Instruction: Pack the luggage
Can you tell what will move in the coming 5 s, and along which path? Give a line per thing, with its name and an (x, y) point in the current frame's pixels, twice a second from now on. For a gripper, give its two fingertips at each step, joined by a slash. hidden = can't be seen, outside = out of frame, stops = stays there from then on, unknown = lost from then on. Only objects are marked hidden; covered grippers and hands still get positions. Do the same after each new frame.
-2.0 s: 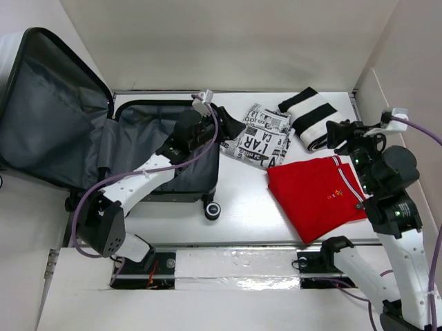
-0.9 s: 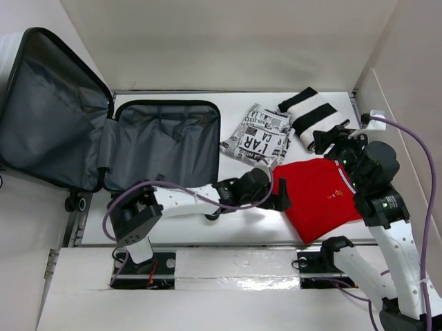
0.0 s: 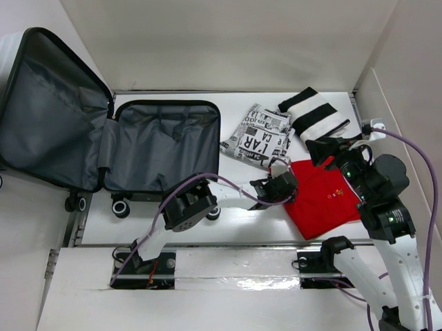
red folded garment: (319, 194) (314, 193) (239, 142) (193, 126) (177, 140) (171, 147) (166, 146) stops
robot's left gripper: (284, 193)/(293, 194) (285, 187)/(288, 188) (238, 122)/(242, 123) (151, 140)/(154, 138) (140, 150)/(143, 147) (130, 134)/(143, 124) (242, 134)/(245, 134) (243, 158)/(260, 150) (246, 160)/(258, 147) (248, 151)/(250, 149) (239, 130)/(242, 130)
robot's right gripper: (307, 139)/(320, 137) (305, 141)/(318, 137) (315, 134)/(330, 132) (305, 138)/(320, 136) (298, 140)/(312, 139) (294, 141)/(294, 141) (301, 144)/(301, 144) (306, 136)/(308, 137) (300, 141)/(303, 141) (296, 144)/(298, 143) (298, 140)/(300, 140)

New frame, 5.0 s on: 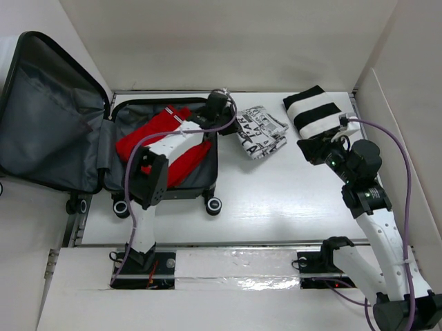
newspaper-print folded garment: (260, 132) (208, 141) (175, 150) (169, 152) stops
black and white striped garment: (316, 117) (316, 117) (316, 117) (316, 117) (316, 117) (316, 117) (303, 129) (290, 149) (290, 149) (292, 150) (225, 114)
robot's left gripper: (239, 130)/(242, 129) (174, 132)/(177, 131) (137, 146)/(139, 144) (118, 146)/(132, 133) (171, 115)/(176, 113) (234, 163)/(244, 165) (249, 154)/(263, 155) (261, 143)/(279, 143) (260, 147)/(279, 146) (277, 147)/(279, 147) (231, 108)/(233, 108)
robot's right gripper: (298, 140)/(300, 140) (299, 139)/(302, 139) (296, 140)/(299, 140) (294, 140)/(297, 141) (321, 129)/(322, 129) (326, 110)/(336, 115) (305, 136)/(311, 138) (296, 155)/(304, 156) (286, 137)/(301, 139) (278, 134)/(291, 133) (297, 139)/(310, 140)

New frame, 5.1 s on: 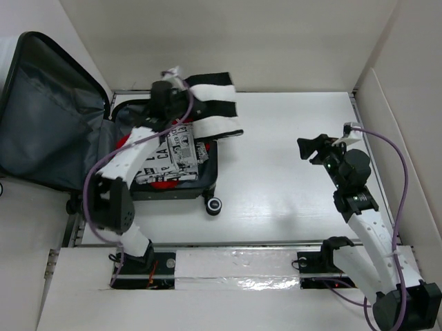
red folded garment: (166, 146) (166, 146) (166, 146) (166, 146) (166, 146) (168, 144) (179, 139) (207, 126) (208, 125) (206, 126) (206, 141)
newspaper-print folded garment: (168, 152) (168, 152) (168, 152) (168, 152) (168, 152) (170, 151) (181, 146) (209, 132) (210, 131) (209, 132) (208, 146)
black and white striped garment: (211, 107) (169, 143) (164, 146) (164, 146) (164, 146) (167, 144) (178, 139) (207, 126) (208, 123) (207, 126) hidden
astronaut-print wheeled suitcase: (102, 129) (102, 129) (102, 129) (102, 129) (102, 129) (106, 127) (124, 118) (152, 108) (157, 105) (198, 111) (200, 130)
robot's left gripper: (204, 107)/(206, 106) (149, 149)/(151, 147) (124, 154)/(132, 148) (73, 191)/(78, 179) (60, 200)/(67, 184) (53, 185)/(55, 182) (93, 164)/(96, 160) (120, 156)/(124, 153) (130, 149)/(134, 146) (195, 145)/(200, 144) (198, 134)/(210, 132)
robot's right gripper: (298, 139)/(311, 140) (286, 146)/(298, 145) (281, 150)/(284, 150) (275, 154)/(276, 154) (269, 155)/(273, 154) (268, 156)/(272, 154) (258, 161)/(263, 160) (245, 142)/(260, 142) (252, 137)/(252, 137) (249, 137)/(250, 137) (251, 150)/(252, 150)

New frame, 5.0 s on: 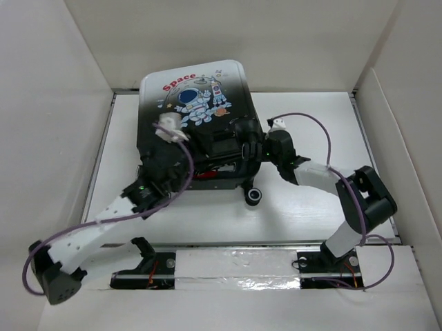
red folded garment: (206, 141) (210, 153) hidden hidden hidden hidden hidden hidden hidden hidden hidden
astronaut-print wheeled suitcase: (200, 130) (210, 137) (206, 144) (212, 144) (227, 136) (248, 152) (245, 150) (244, 148) (233, 142) (230, 141) (229, 143)
robot's left gripper: (198, 134)/(210, 132) (128, 128)/(139, 116) (128, 156)/(134, 145) (149, 164)/(153, 157) (195, 191)/(206, 187) (182, 154)/(198, 146) (148, 121)/(159, 109) (162, 138)/(171, 126) (166, 172)/(175, 163) (196, 202)/(205, 199) (195, 198)/(204, 195)
robot's right gripper: (251, 150)/(252, 150) (268, 166)/(279, 165) (292, 153)/(294, 153) (264, 152)/(266, 152) (269, 89)/(289, 90) (300, 78)/(320, 80) (321, 129)/(321, 129) (310, 157)/(310, 157) (284, 106)/(284, 106) (232, 91)/(248, 88) (273, 156)/(273, 156)

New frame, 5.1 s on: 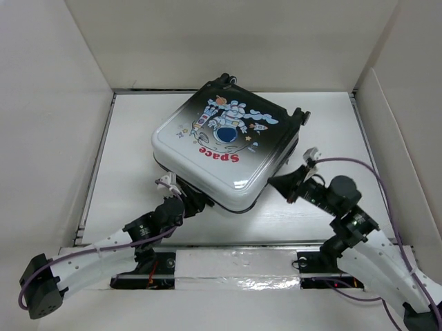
astronaut-print wheeled suitcase: (229, 143) (232, 139) (232, 138) (233, 138) (238, 132) (239, 131) (237, 133) (238, 134) (248, 135) (276, 140) (274, 159)
robot's left gripper: (195, 197)/(205, 194) (194, 189)/(204, 185) (203, 197)/(209, 197) (222, 199)/(229, 200) (234, 194)/(241, 195) (217, 188)/(235, 189) (148, 144)/(157, 129) (158, 127)/(165, 112) (169, 145)/(174, 132) (199, 163)/(209, 153) (187, 165)/(198, 156)
robot's right gripper: (267, 179)/(267, 179) (259, 199)/(265, 195) (254, 196)/(258, 193) (254, 198)/(254, 198) (252, 207)/(252, 207) (238, 201)/(238, 201) (236, 207)/(236, 207) (238, 208)/(238, 208) (234, 201)/(234, 201) (226, 192)/(226, 192) (230, 227)/(235, 219)

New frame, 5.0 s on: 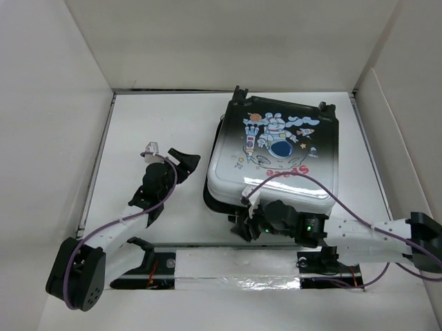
astronaut-print wheeled suitcase: (274, 159) (274, 159) (271, 158) (254, 152) (238, 143) (231, 140) (226, 137) stops
robot's left gripper: (187, 165)/(198, 156) (188, 170)/(197, 162) (191, 180)/(200, 176) (186, 190)/(196, 185) (200, 200)/(210, 197) (163, 182)/(183, 170) (130, 112)/(139, 91) (154, 120)/(163, 100) (157, 115)/(163, 96) (158, 103)/(159, 90) (154, 96)/(155, 83)
robot's right gripper: (230, 227)/(235, 219) (278, 131)/(278, 131) (351, 154)/(352, 155) (299, 138)/(301, 139) (279, 99)/(292, 103) (280, 107)/(297, 110) (285, 133)/(289, 133) (263, 161)/(280, 153) (249, 184)/(264, 171) (250, 191)/(264, 178) (254, 193)/(270, 181)

